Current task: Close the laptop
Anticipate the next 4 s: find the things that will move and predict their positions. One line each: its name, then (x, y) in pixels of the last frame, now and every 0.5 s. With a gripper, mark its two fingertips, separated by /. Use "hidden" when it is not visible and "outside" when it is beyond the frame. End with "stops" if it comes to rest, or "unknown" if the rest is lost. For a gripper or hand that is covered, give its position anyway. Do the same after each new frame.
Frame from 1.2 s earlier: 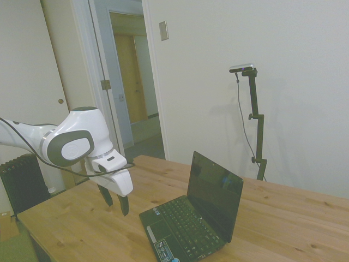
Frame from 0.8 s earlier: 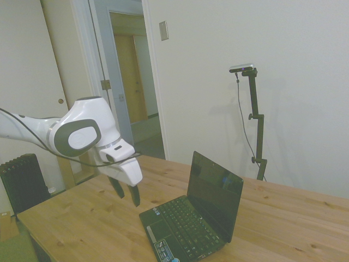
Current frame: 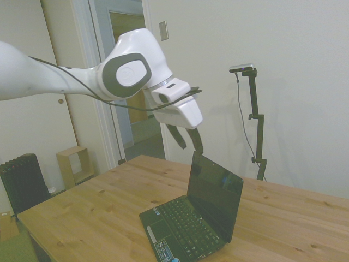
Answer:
black laptop: (195, 214) (195, 214) (195, 214) (195, 214) (195, 214) (193, 214) (186, 219) (182, 226) (182, 229)
robot gripper: (184, 148)/(201, 154) (208, 153)/(223, 162) (220, 160)/(235, 171) (217, 167)/(229, 178) (220, 170)/(227, 176) (212, 167)/(216, 170) (186, 173)/(188, 175) (162, 197)/(164, 199) (153, 216)/(155, 218)

